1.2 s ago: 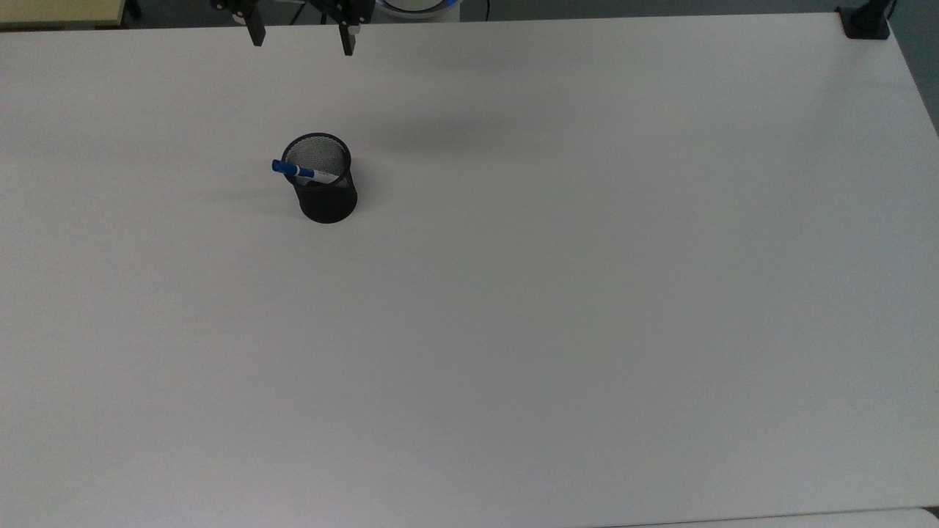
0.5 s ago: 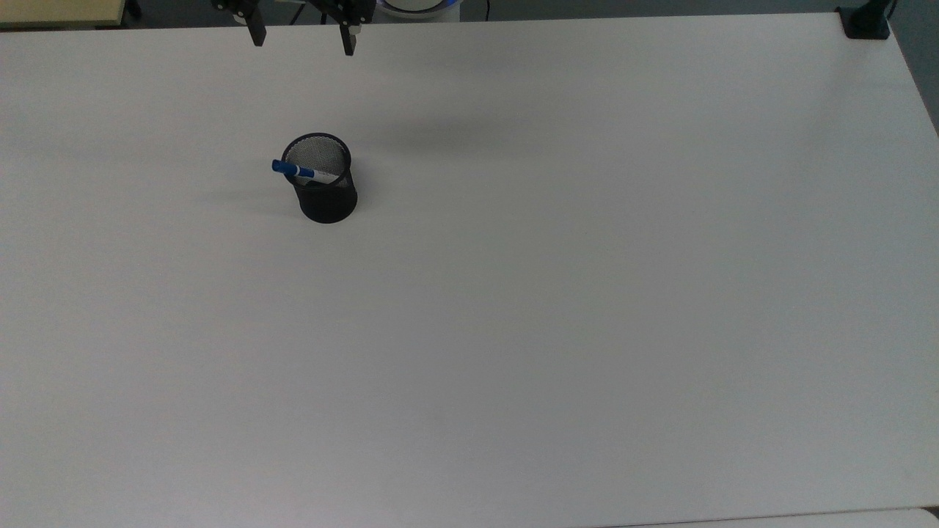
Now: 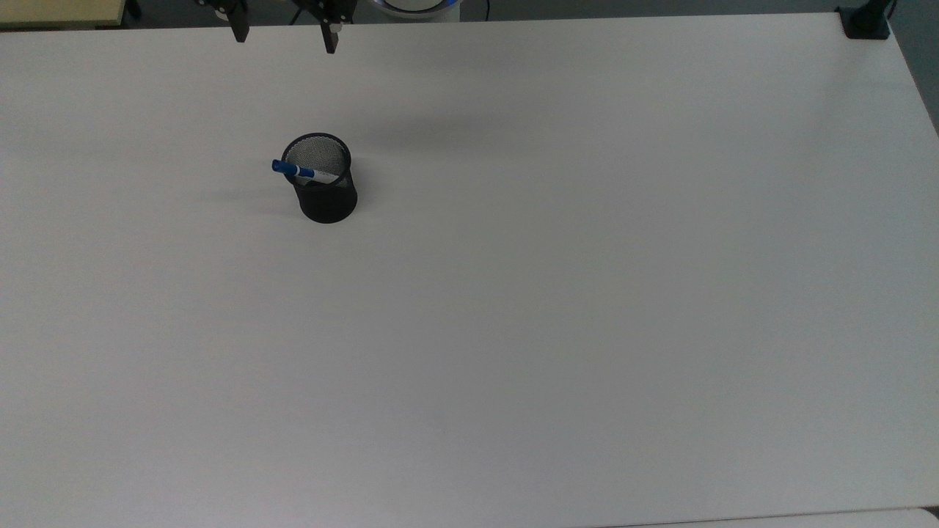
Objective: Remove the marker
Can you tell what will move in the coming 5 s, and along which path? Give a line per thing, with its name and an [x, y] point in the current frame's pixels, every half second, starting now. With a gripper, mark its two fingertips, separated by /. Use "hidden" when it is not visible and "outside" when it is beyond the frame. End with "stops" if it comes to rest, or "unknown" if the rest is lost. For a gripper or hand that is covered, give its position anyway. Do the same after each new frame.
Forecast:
blue and white marker: [310, 175] [310, 175] [310, 175] [310, 175] [310, 175] [308, 173] [300, 167] [287, 133] [342, 100] [412, 133] [456, 180]
gripper: [248, 38]/[329, 47] [242, 39]/[309, 72] [259, 81]/[306, 123] [264, 115]/[295, 161] [267, 140]/[292, 180] [275, 166]/[282, 176] [270, 165]/[276, 175] [243, 127]/[250, 138] [303, 90]/[316, 98] [395, 161]/[409, 163] [456, 220]/[469, 219]

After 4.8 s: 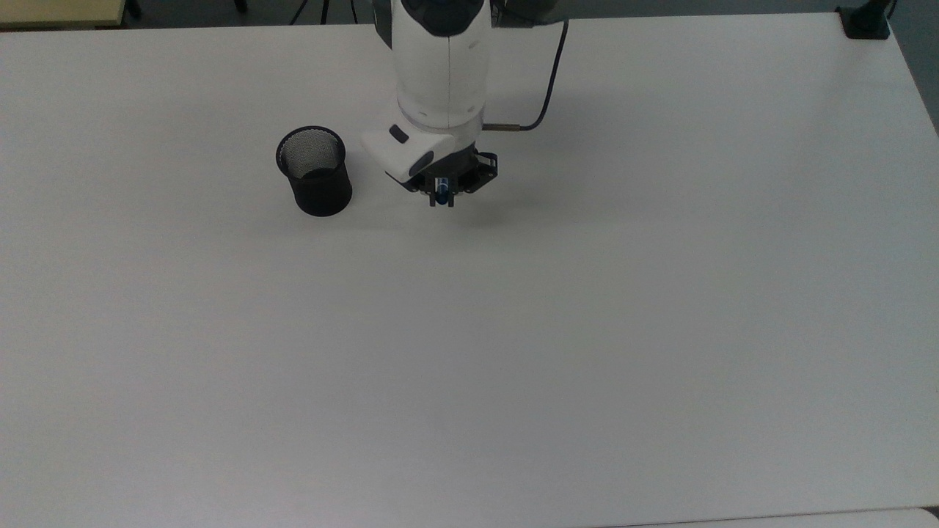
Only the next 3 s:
blue and white marker: [443, 163] [468, 197] [478, 213] stops
gripper: [431, 198]/[445, 198] [463, 236]/[476, 236] [474, 251]/[489, 251] [446, 243]/[509, 246] [402, 153]/[475, 163] [317, 32]/[396, 51] [275, 35]/[358, 44]

